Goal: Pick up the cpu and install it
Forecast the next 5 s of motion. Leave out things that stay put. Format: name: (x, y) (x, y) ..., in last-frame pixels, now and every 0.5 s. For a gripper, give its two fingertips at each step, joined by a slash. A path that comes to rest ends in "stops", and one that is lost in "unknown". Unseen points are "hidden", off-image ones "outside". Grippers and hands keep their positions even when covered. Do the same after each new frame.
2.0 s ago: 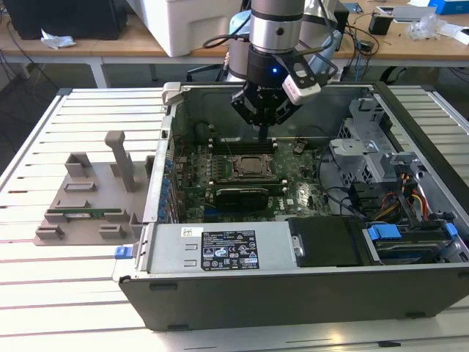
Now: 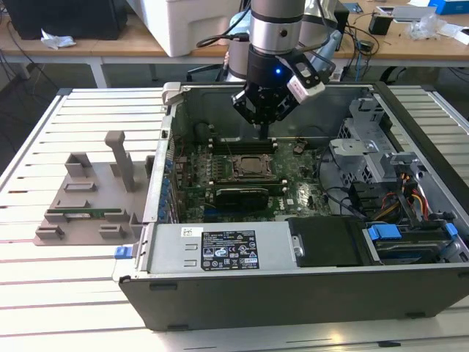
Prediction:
robot gripper: (262, 140)/(265, 139) (262, 140)/(265, 138) (262, 139)/(265, 138) (262, 136)/(265, 135) (261, 135)/(264, 133) (261, 135)/(264, 133) (255, 135)/(258, 133) (249, 135)/(252, 133) (244, 135)/(247, 133) (239, 136)/(242, 134) (236, 135)/(239, 134)

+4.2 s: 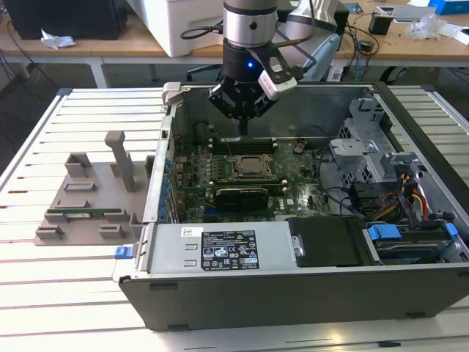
thin metal CPU socket lever: (229, 147) (229, 147) (229, 147) (229, 147) (229, 147) (229, 147) (232, 148) (238, 148) (245, 148) stops
robot gripper: (242, 135)/(245, 133) (238, 135)/(241, 134) (235, 135)/(238, 134) (228, 133)/(231, 132) (220, 132)/(223, 130) (219, 135)/(222, 133) (222, 136)/(225, 134) (228, 136)/(231, 135) (234, 137)/(237, 135) stops

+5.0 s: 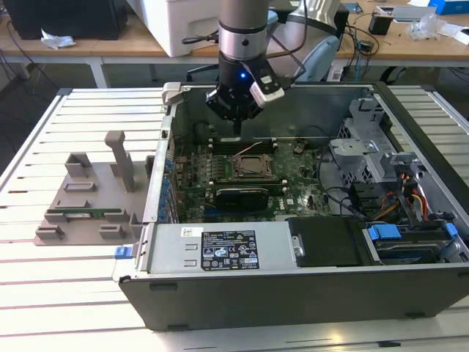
robot gripper: (236, 136)/(239, 134) (236, 136)/(239, 134) (238, 143)/(241, 142) (241, 147)/(244, 145) (243, 149)/(246, 148) (248, 151)/(250, 150) (252, 153)/(255, 152) (256, 155)/(259, 154) stops

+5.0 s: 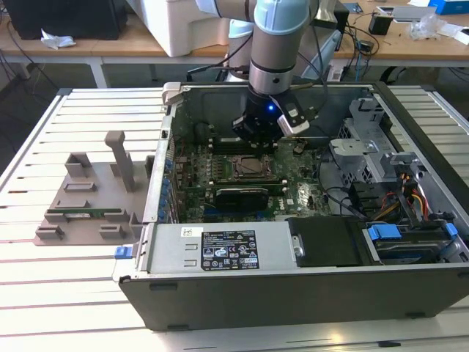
robot gripper: (258, 158)/(261, 157) (259, 159)/(262, 158) (259, 161)/(262, 159) (260, 162)/(263, 160) (261, 157)/(264, 156) (262, 152)/(265, 150) (263, 146)/(266, 145) (263, 141)/(266, 140) stops

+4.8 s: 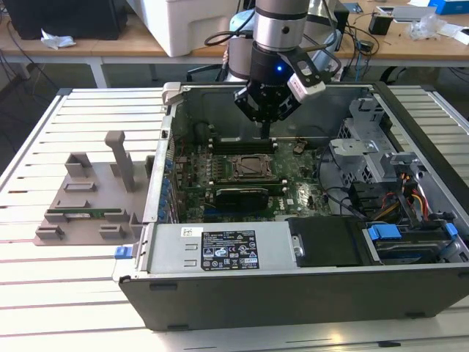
robot gripper: (263, 139)/(266, 137) (263, 140)/(266, 138) (264, 143)/(267, 142) (263, 146)/(266, 145) (262, 147)/(265, 145) (256, 158)/(259, 156) (251, 166)/(254, 164) (242, 173)/(245, 171) (233, 179)/(236, 178) (232, 183)/(235, 181) (230, 184)/(233, 183)

